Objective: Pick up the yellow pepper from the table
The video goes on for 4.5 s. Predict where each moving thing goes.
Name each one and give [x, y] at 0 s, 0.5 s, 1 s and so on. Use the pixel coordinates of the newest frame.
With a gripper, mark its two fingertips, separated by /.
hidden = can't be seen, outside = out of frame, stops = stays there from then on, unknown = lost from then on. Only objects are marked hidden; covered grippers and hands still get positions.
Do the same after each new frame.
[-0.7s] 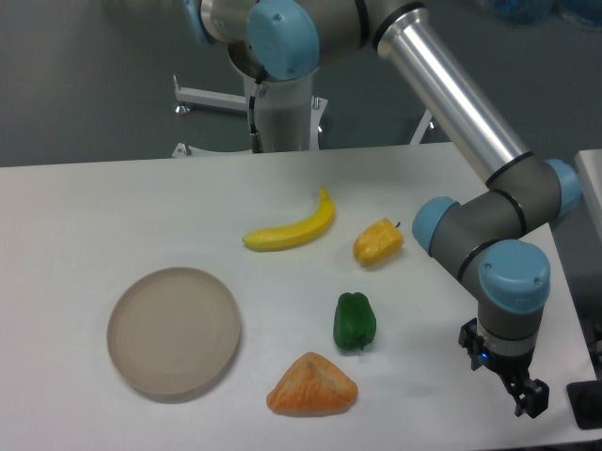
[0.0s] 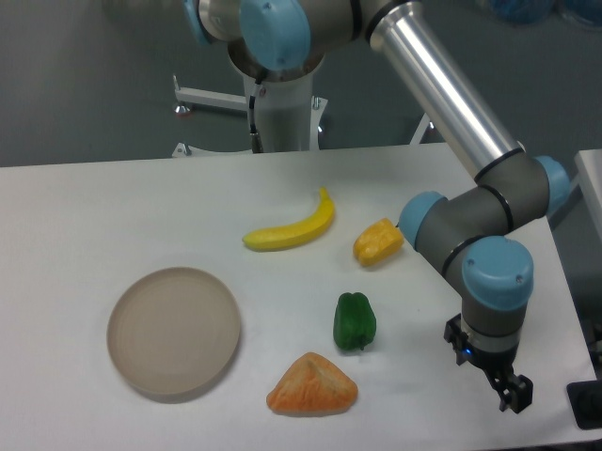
yellow pepper: [378, 242] [378, 242] [378, 242] [378, 242] [378, 242] [378, 242] [377, 242] [380, 243] [385, 254] [386, 270]
gripper: [506, 408]/[465, 365] [482, 361]/[443, 321] [442, 299]/[408, 260] [404, 253]/[372, 217] [397, 253]/[367, 217] [391, 253]/[362, 219] [388, 252]/[361, 219] [390, 248]/[373, 228] [401, 253]/[384, 234] [402, 277]/[383, 257]

